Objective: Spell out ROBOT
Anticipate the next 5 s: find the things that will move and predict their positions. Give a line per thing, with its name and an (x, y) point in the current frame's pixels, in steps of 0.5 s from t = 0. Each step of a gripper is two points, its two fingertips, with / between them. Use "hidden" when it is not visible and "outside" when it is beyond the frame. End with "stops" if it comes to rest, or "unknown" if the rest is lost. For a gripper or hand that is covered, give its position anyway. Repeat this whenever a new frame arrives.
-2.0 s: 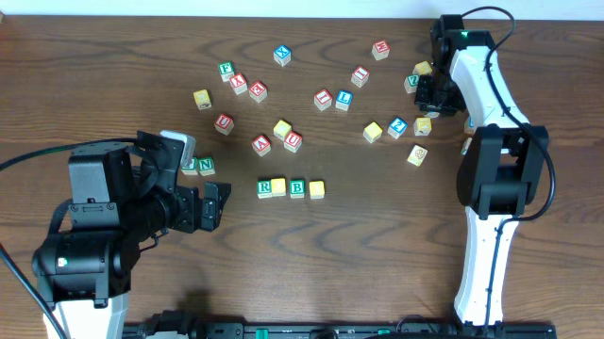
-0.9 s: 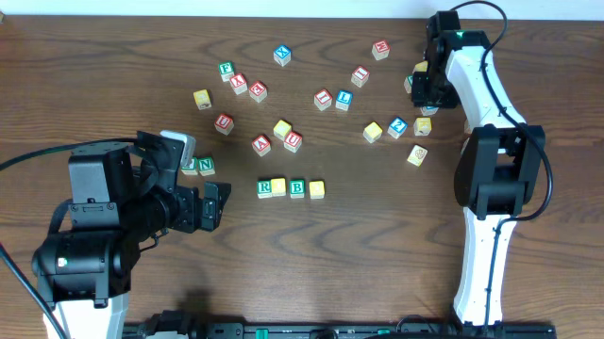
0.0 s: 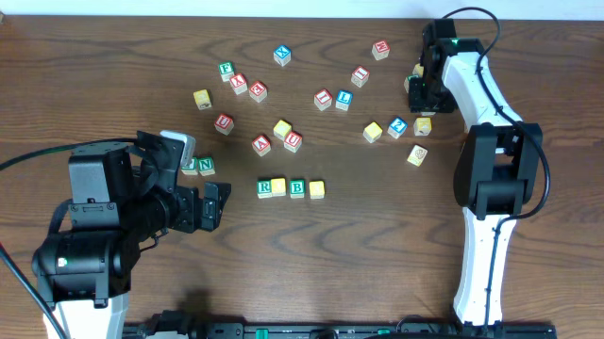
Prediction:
blue T block: (428, 107) (426, 105) (426, 105) (428, 91) (422, 108) hidden hidden hidden hidden hidden hidden
robot's right gripper: (418, 109)/(436, 109) (420, 104)/(433, 104) (423, 104)/(430, 104) (424, 89)/(432, 89) (412, 109)/(421, 109) (346, 152)/(354, 150) (342, 180)/(350, 179) (345, 193)/(352, 193) (332, 188)/(339, 188) (334, 188)/(342, 187) (336, 191)/(344, 191)

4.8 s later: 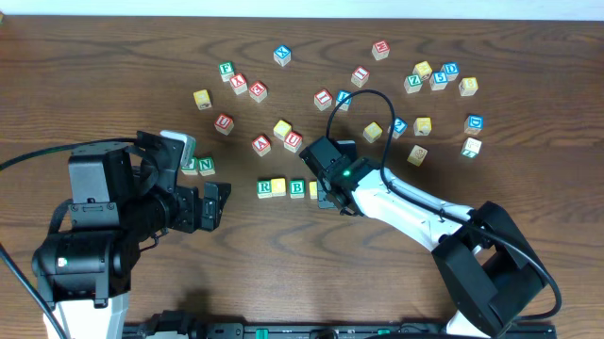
robot's right gripper: (337, 192)/(345, 192) (333, 188)/(341, 188) (334, 189)/(341, 189) (329, 188)/(345, 188) (328, 187)/(346, 186) (333, 174)/(352, 173) (375, 179)/(375, 179) (364, 200)/(364, 200) (354, 203)/(354, 203) (345, 195)/(345, 195) (344, 192)/(344, 192)

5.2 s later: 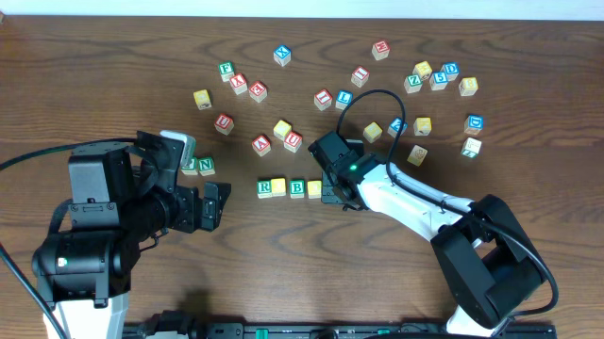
robot's left gripper: (178, 173)/(228, 187) (178, 173)/(228, 187) (178, 173)/(228, 187) (178, 173)/(227, 187) (178, 173)/(228, 187) (178, 173)/(227, 186) (153, 163)/(208, 176) (155, 161)/(210, 175) (201, 157)/(203, 157) (225, 167)/(227, 167) (243, 157)/(244, 157)
robot's right gripper: (343, 191)/(343, 191) (337, 191)/(337, 191) (336, 189)/(336, 189) (339, 188)/(339, 188) (361, 182)/(361, 182) (361, 136)/(405, 133) (383, 138)/(438, 126) (447, 147)/(509, 140) (445, 148)/(506, 142) stops

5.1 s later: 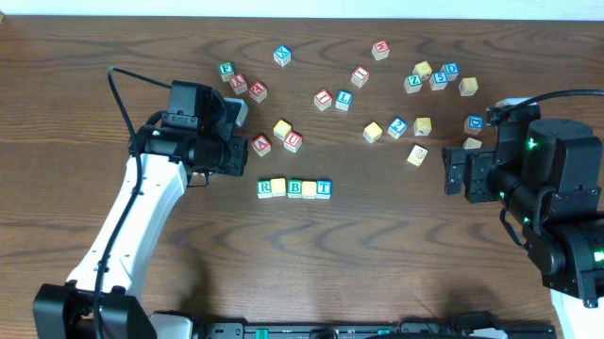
robot's left gripper: (243, 154)/(244, 155) (247, 168)/(249, 168) (255, 170)/(256, 170) (256, 176)/(257, 176) (255, 179)/(257, 179) (256, 177)/(257, 177) (243, 181)/(244, 181) (249, 190)/(251, 190) (255, 187)/(256, 187) (260, 185)/(261, 185) (256, 188)/(258, 188)

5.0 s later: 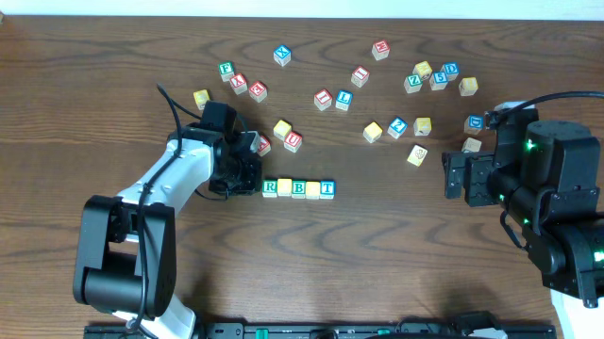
robot's left gripper: (255, 188)/(257, 188) (252, 186)/(253, 186) (252, 189)/(253, 189) (263, 191)/(265, 191) (255, 190)/(256, 190) (249, 159)/(250, 159) (272, 162)/(273, 162) (279, 165)/(280, 165) (287, 168)/(288, 168) (287, 173)/(288, 173) (287, 176)/(288, 176)

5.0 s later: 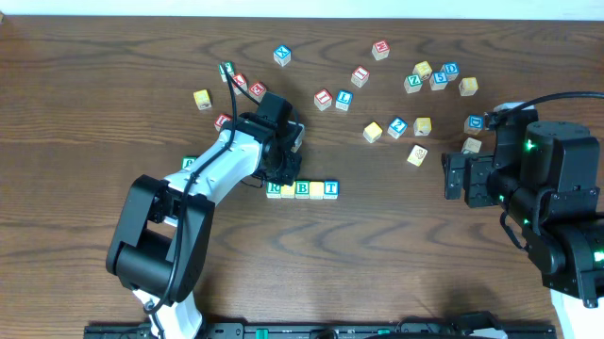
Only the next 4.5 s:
robot's left gripper: (287, 176)/(288, 176) (287, 176)/(288, 177) (288, 174)/(289, 174) (291, 165)/(292, 166) (287, 170)/(288, 171) (259, 166)/(260, 167) (226, 169)/(228, 169) (227, 178)/(228, 178) (241, 193)/(243, 193) (246, 189)/(248, 189)
robot's right gripper: (444, 157)/(505, 150) (444, 157)/(505, 150) (444, 157)/(505, 150) (444, 157)/(505, 150) (444, 157)/(505, 150) (444, 157)/(504, 150) (444, 158)/(504, 152) (444, 179)/(503, 172) stops

